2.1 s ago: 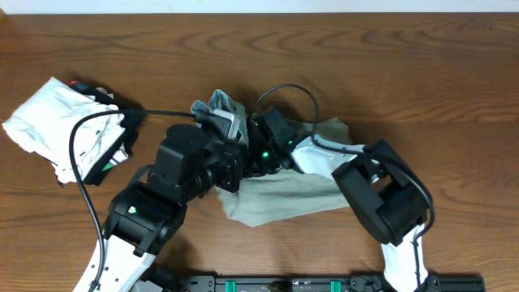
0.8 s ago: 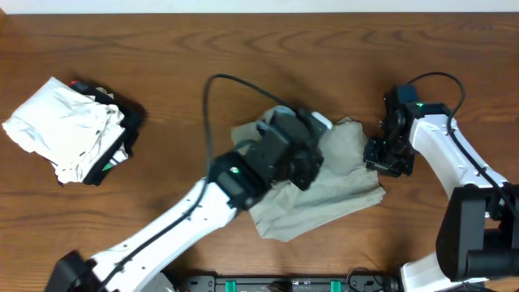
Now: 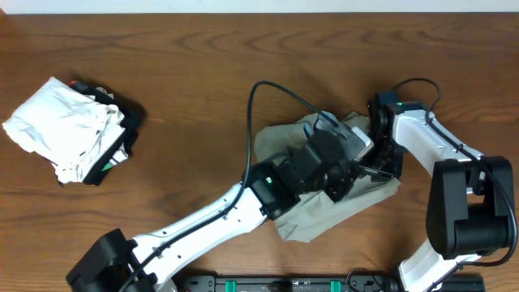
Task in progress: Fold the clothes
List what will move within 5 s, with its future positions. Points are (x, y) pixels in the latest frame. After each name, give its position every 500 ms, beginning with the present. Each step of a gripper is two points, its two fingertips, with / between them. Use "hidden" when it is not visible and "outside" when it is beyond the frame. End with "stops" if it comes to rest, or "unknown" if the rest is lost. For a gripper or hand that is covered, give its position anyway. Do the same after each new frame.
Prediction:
khaki shorts: (323, 174) (330, 175) (333, 176) (336, 177) (337, 178) (338, 177) (348, 174) (357, 171) (359, 170) (354, 169) (351, 169)
robot's left gripper: (359, 164)/(360, 164) (372, 169)/(373, 170) (361, 164)/(386, 196) (281, 143)/(315, 169) (277, 163)/(310, 178) (274, 169)/(308, 182) (289, 173)/(301, 177) (302, 169)/(310, 171) (302, 170)/(318, 174) (259, 148)/(294, 158) (249, 149)/(285, 157)
robot's right gripper: (361, 177)/(370, 180) (358, 178)/(367, 180) (358, 178)/(368, 180) (393, 149)/(405, 153) (358, 141)/(374, 138) (335, 149)/(350, 144) (349, 134)/(349, 134) (375, 125)/(377, 125) (408, 146)/(410, 146) (375, 145)/(392, 149) (384, 138)/(401, 145)

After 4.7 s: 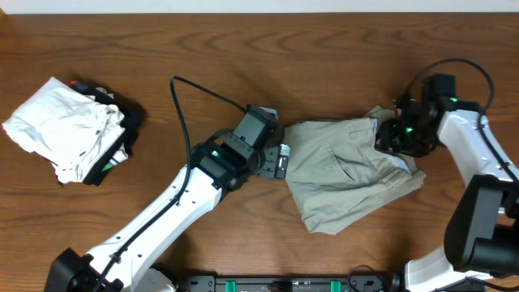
khaki shorts: (351, 169) (351, 169) (351, 169) (351, 168) (381, 138) (398, 147) (415, 152) (424, 157) (423, 157) (423, 158) (425, 167)
robot's left gripper: (249, 148)/(285, 157) (249, 149)/(285, 157) (249, 148)/(285, 157) (249, 148)/(285, 157) (249, 148)/(285, 157) (249, 148)/(285, 157) (248, 148)/(285, 158) (247, 150)/(283, 160) (245, 137)/(282, 146) (272, 124)/(306, 134) (275, 135)/(307, 146)
robot's right gripper: (374, 143)/(392, 148) (382, 138)/(401, 143) (356, 138)/(382, 133) (363, 140)/(363, 140) (394, 124)/(394, 124) (395, 110)/(395, 110) (431, 116)/(431, 116) (436, 139)/(436, 139) (401, 110)/(401, 110) (437, 129)/(437, 129) (459, 176)/(459, 176)

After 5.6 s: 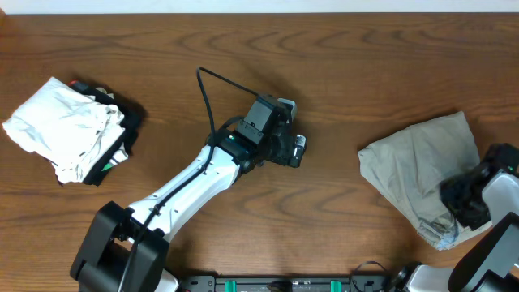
khaki shorts: (428, 177) (423, 172) (399, 160) (356, 151) (326, 152) (321, 152) (321, 151) (322, 150) (322, 150) (322, 150) (322, 145)
robot's left gripper: (274, 137)/(306, 148) (274, 137)/(306, 148) (283, 121)/(315, 133) (296, 97)/(328, 112) (290, 114)/(321, 128) (281, 127)/(311, 140) (273, 134)/(303, 147) stops
robot's right gripper: (453, 210)/(461, 219) (449, 204)/(461, 219) (423, 185)/(439, 196) (381, 168)/(401, 172) (341, 169)/(362, 165) (370, 149)/(392, 149) (349, 148)/(363, 146) (354, 149)/(369, 148) (361, 147)/(379, 148) (342, 164)/(355, 164) (331, 192)/(341, 192)

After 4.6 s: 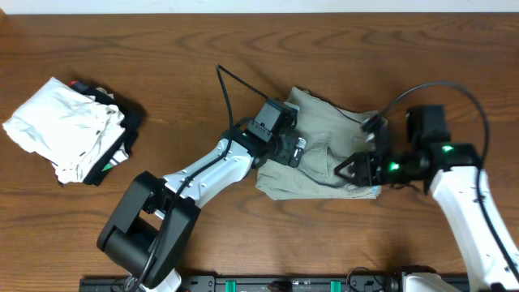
khaki shorts: (322, 150) (322, 142) (325, 136) (333, 139) (341, 142) (341, 142) (341, 142) (338, 141) (336, 140) stops
robot's left gripper: (272, 136)/(302, 149) (271, 137)/(301, 150) (267, 148)/(293, 159) (282, 178)/(289, 180) (272, 116)/(305, 133) (279, 89)/(302, 102) (280, 110)/(301, 122) (269, 148)/(285, 153) (276, 190)/(290, 191) (267, 133)/(300, 146) (278, 130)/(308, 141)
robot's right gripper: (334, 173)/(345, 172) (331, 186)/(342, 187) (334, 176)/(348, 178) (363, 157)/(385, 159) (358, 133)/(380, 131) (340, 167)/(357, 166) (340, 174)/(357, 174) (354, 152)/(378, 151) (354, 137)/(381, 135) (353, 144)/(380, 141) (353, 145)/(380, 143)

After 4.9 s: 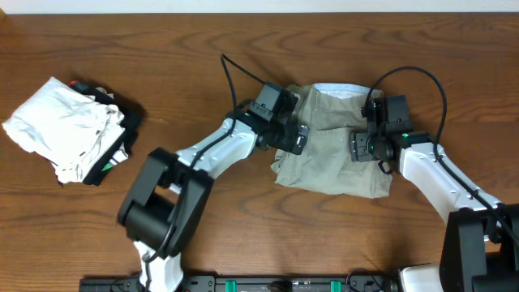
khaki shorts: (334, 140) (331, 139) (282, 119) (170, 75) (78, 68) (61, 97) (59, 124) (57, 140) (53, 140) stops
robot's left gripper: (276, 128)/(307, 140) (297, 137)/(300, 138) (252, 122)/(252, 123) (147, 50)/(148, 50) (33, 75)/(34, 75) (20, 103)/(21, 102) (21, 141)/(31, 130) (14, 157)/(34, 117) (75, 104)/(111, 78) (165, 84)/(208, 84) (164, 96)/(208, 100)
robot's right gripper: (353, 145)/(380, 142) (353, 149)/(379, 146) (359, 148)/(389, 145) (361, 159)/(391, 156) (361, 160)/(391, 157) (361, 161)/(391, 157) (361, 162)/(391, 158) (360, 162)/(391, 158) (356, 162)/(395, 157) (360, 134)/(401, 131) (375, 123)/(418, 124)

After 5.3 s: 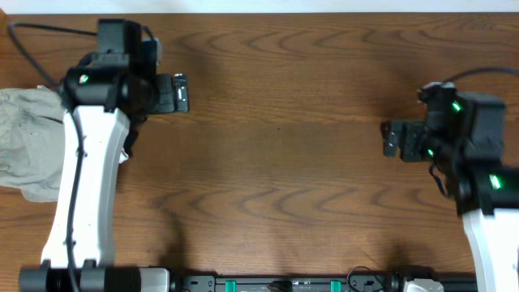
robot's left gripper: (139, 97)/(184, 96) (122, 141)/(172, 141) (114, 157)/(167, 157) (114, 158)/(167, 158) stops
robot's right gripper: (384, 127)/(429, 126) (391, 174)/(439, 172) (383, 197)/(429, 197) (382, 202)/(427, 203) (389, 193)/(438, 191) (387, 169)/(435, 165) (381, 160)/(428, 157) (380, 163)/(425, 161) stops

